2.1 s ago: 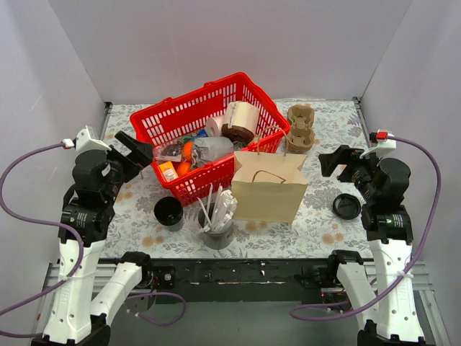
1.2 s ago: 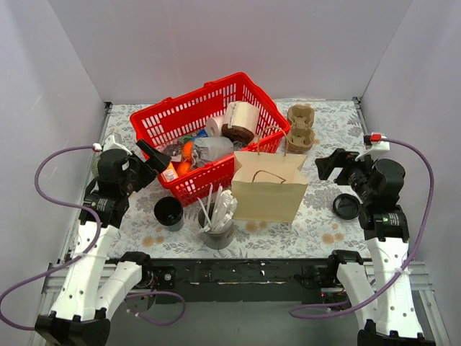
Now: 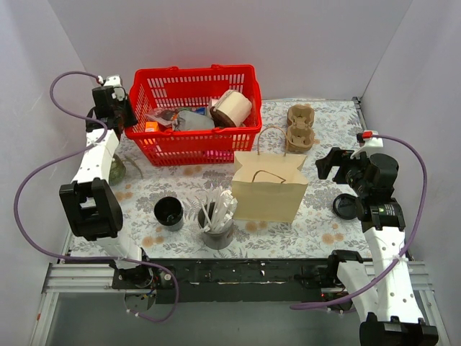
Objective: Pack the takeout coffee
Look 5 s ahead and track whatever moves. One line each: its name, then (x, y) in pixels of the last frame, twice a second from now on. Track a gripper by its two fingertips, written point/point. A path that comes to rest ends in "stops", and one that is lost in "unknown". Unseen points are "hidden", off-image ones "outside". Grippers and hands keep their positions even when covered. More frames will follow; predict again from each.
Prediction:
red shopping basket: (194, 115) (186, 112) (184, 111) (184, 111) (185, 110) (185, 106) (186, 101) stops
robot's left gripper: (128, 118)/(132, 117) (115, 112)/(124, 110) (92, 100)/(115, 85) (173, 155)/(195, 148) (179, 152)/(200, 144) (179, 143)/(201, 135) (181, 135)/(202, 128) (178, 133)/(199, 124) (172, 151)/(193, 142) (167, 164)/(188, 154) (163, 166)/(184, 155)
robot's right gripper: (318, 160)/(341, 161) (319, 160)/(343, 162) (319, 160)/(343, 161) (316, 161)/(339, 161) (316, 161)/(339, 161) (318, 160)/(341, 161) (318, 160)/(340, 162) (317, 162)/(340, 163) (309, 154)/(330, 150) (277, 174)/(299, 172) (293, 170)/(308, 172)

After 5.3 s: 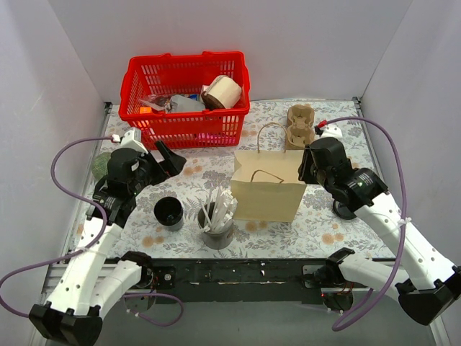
brown paper bag: (268, 186) (282, 177) (296, 166) (310, 156) (326, 149) (341, 155) (356, 168) (366, 181) (366, 177) (368, 175) (374, 177)
black cup lid: (346, 207) (346, 207) (346, 207) (346, 207) (346, 207) (347, 214) (349, 225) (349, 233) stops
robot's left gripper: (163, 168)/(185, 158) (166, 168)/(187, 158) (166, 168)/(188, 159) (166, 167)/(187, 158) (166, 163)/(186, 154) (166, 163)/(186, 154) (171, 158)/(191, 149) (176, 155)/(196, 148) (176, 156)/(196, 149) (175, 157)/(195, 150) (173, 161)/(193, 153)
robot's right gripper: (300, 169)/(306, 169) (311, 164)/(311, 164) (327, 156)/(327, 156) (350, 146)/(350, 146) (371, 130)/(371, 130) (378, 110)/(378, 110) (396, 141)/(396, 141) (425, 182)/(425, 182) (413, 177)/(413, 177) (401, 154)/(424, 172) (362, 118)/(394, 121)

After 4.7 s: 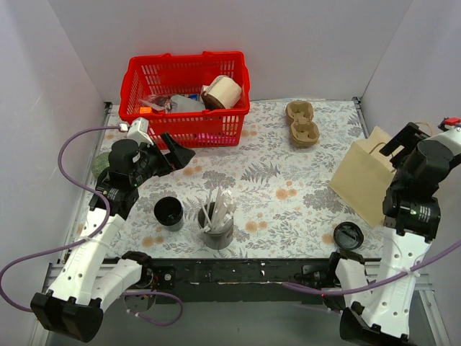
brown paper bag: (369, 177) (377, 176) (382, 175) stops
robot's left gripper: (174, 159)/(194, 151) (173, 163)/(193, 155) (168, 171)/(190, 162) (164, 178)/(186, 168) (142, 202)/(164, 184) (149, 203)/(160, 195) (149, 208)/(157, 203) (150, 209)/(157, 206) (153, 209)/(157, 207) (155, 209)/(156, 208) (158, 205)/(159, 204)
robot's right gripper: (400, 139)/(427, 156) (319, 123)/(344, 118) (274, 140)/(298, 132) (294, 141)/(315, 137) (283, 145)/(304, 141) (284, 150)/(304, 145) (287, 150)/(307, 146) (290, 151)/(311, 147) stops

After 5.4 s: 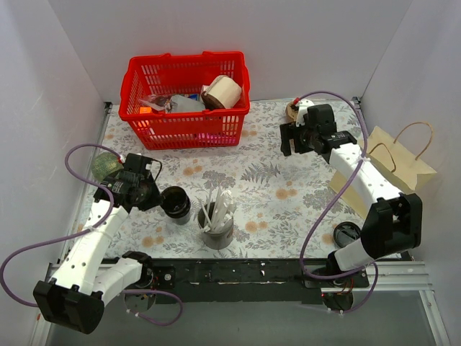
dark translucent coffee cup: (175, 202) (175, 200) (175, 201) (174, 203) (176, 205) (175, 203) (173, 195) (180, 175) (204, 165) (234, 174) (253, 183)
robot's left gripper: (159, 203)/(160, 202) (159, 202)/(160, 201) (160, 202)/(161, 202) (159, 204)/(160, 204) (164, 202)/(165, 202) (163, 202)/(164, 202) (159, 195)/(160, 195) (160, 181)/(161, 180) (187, 160)/(188, 159) (224, 173)/(225, 173) (229, 180)/(232, 179)
robot's right gripper: (281, 148)/(301, 143) (215, 175)/(225, 164) (176, 195)/(186, 187) (174, 200)/(182, 193) (180, 199)/(185, 196) (184, 193)/(184, 193) (181, 189)/(181, 189) (182, 174)/(182, 174) (215, 154)/(215, 154) (251, 168)/(251, 168) (264, 176)/(264, 176)

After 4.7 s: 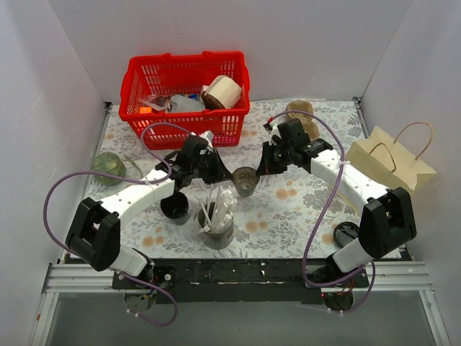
dark translucent coffee cup: (245, 181) (258, 183) (265, 185) stops
black cup lid: (348, 236) (348, 236) (348, 236) (348, 236) (348, 236) (344, 234) (329, 230) (313, 230) (310, 230) (312, 230) (314, 229)
robot's left gripper: (230, 177)/(231, 176) (223, 183)/(232, 180) (218, 181)/(239, 175) (212, 164)/(234, 159) (209, 167)/(231, 163) stops
robot's right gripper: (258, 173)/(258, 173) (272, 175)/(272, 175) (276, 179)/(279, 179) (287, 172)/(310, 177) (329, 199)/(351, 213) (322, 220)/(340, 233) (302, 216)/(319, 224) (283, 221)/(299, 225) (292, 224)/(303, 226) (298, 225)/(302, 225) (300, 225)/(301, 225)

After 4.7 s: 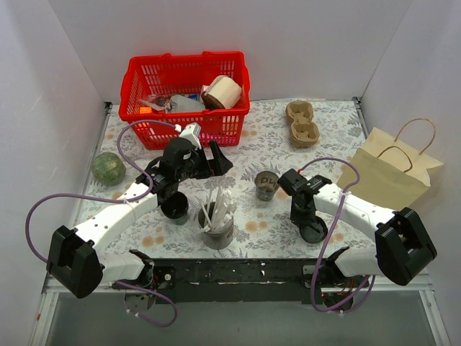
black cup lid: (313, 230) (314, 229) (314, 228) (309, 224) (305, 224) (300, 224) (295, 222) (289, 221) (291, 222) (298, 225) (305, 228)
robot's left gripper: (210, 167)/(232, 164) (210, 167)/(232, 164) (210, 167)/(232, 164) (212, 168)/(233, 165) (226, 161)/(244, 160) (251, 169)/(267, 173) (260, 205)/(277, 211) (261, 213)/(281, 218) (262, 212)/(282, 216) (278, 188)/(297, 196) (277, 206)/(298, 206)
robot's right gripper: (300, 225)/(300, 225) (300, 225)/(301, 225) (300, 225)/(300, 225) (296, 220)/(296, 220) (295, 223)/(295, 223) (287, 219)/(287, 219) (282, 216)/(282, 216) (281, 219)/(281, 219) (282, 213)/(282, 213) (291, 215)/(291, 215) (303, 216)/(303, 216)

